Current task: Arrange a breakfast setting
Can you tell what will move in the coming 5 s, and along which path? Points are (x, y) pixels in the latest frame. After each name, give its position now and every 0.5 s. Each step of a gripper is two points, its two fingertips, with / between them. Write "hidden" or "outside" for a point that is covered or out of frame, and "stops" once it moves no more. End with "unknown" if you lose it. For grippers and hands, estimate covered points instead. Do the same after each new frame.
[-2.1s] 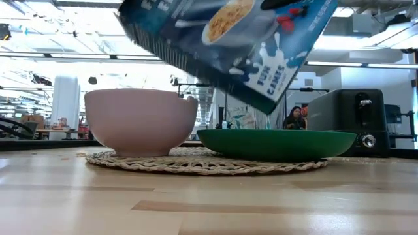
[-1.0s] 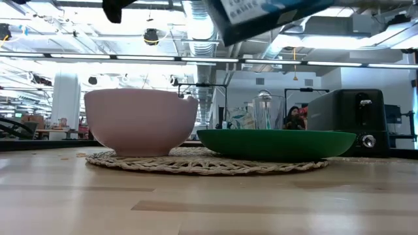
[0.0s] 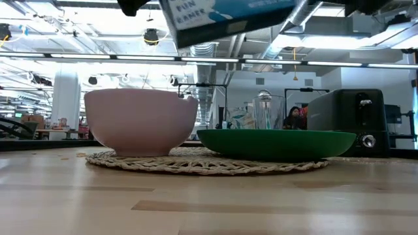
blue Frosted Flakes cereal box: (222, 0) (203, 0) (190, 0) (163, 2) (126, 6) (104, 32) (93, 75) (87, 88) (92, 90) (104, 89) (104, 88)
robot's left gripper: outside outside outside outside outside (93, 28)/(103, 30) (85, 80)/(96, 82) (72, 96)/(90, 99) (78, 102)/(97, 104) (84, 101)/(101, 101) (76, 98)/(92, 98)
robot's right gripper: outside outside outside outside outside outside outside outside outside outside outside/(283, 0)

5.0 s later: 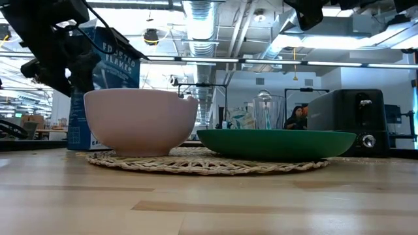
robot's left gripper: (76, 98)/(92, 98) (70, 91)/(85, 89) (61, 76)/(73, 67) (69, 45)/(66, 16) (85, 39)/(69, 8) (114, 48)/(92, 25) outside outside (156, 28)/(144, 8) (164, 31)/(154, 17) (163, 34)/(153, 22)
robot's right gripper: outside/(283, 0) outside/(283, 0) outside/(283, 0) outside/(284, 2) outside/(282, 1) outside/(278, 19) (308, 2)/(304, 24) (318, 17)/(325, 31) (320, 58)/(335, 63) (319, 76)/(336, 76) (324, 89)/(338, 89)

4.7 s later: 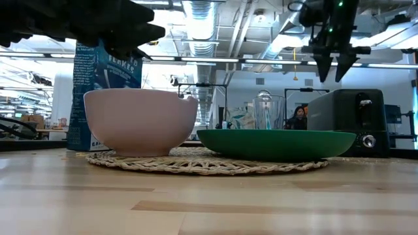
bagel half: hidden hidden hidden hidden hidden (331, 87) (329, 79) (325, 67) (310, 53) (292, 41) (278, 55)
robot's left gripper: (164, 31)/(154, 18) (163, 36)/(153, 23) (162, 40)/(152, 27) (162, 40)/(152, 27) (162, 40)/(152, 27) (162, 40)/(152, 27) (162, 42)/(152, 28) stops
robot's right gripper: (321, 82)/(337, 82) (324, 92)/(336, 91) (326, 100)/(337, 98) (331, 101)/(336, 100) (331, 99)/(336, 98) (328, 81)/(333, 81) (327, 70)/(332, 70) (324, 57)/(328, 57) (308, 42)/(312, 44) (292, 27)/(295, 31) (276, 38)/(278, 43)

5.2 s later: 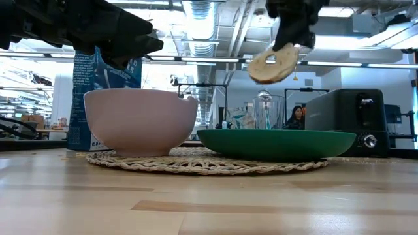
bagel half: (273, 64) (270, 88) (270, 108) (273, 119) hidden hidden hidden hidden hidden hidden hidden
robot's left gripper: (161, 44)/(152, 31) (162, 43)/(152, 28) (162, 42)/(152, 28) (162, 42)/(152, 28) (162, 43)/(152, 29) (162, 43)/(152, 29) (162, 44)/(152, 29) (161, 45)/(152, 30) (144, 35)/(121, 12) outside outside
robot's right gripper: (274, 50)/(276, 55) (270, 74)/(271, 79) (271, 93)/(273, 98) (272, 106)/(274, 111) (267, 134)/(270, 137) (268, 136)/(274, 143) (274, 80)/(278, 94) (303, 36)/(299, 58) outside/(315, 23) outside outside

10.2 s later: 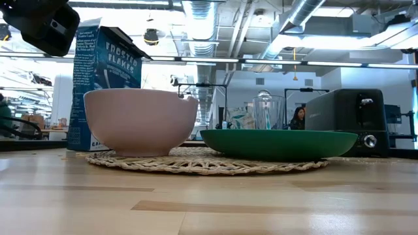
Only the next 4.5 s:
robot's right gripper: outside outside outside outside outside outside outside/(211, 9) outside outside outside

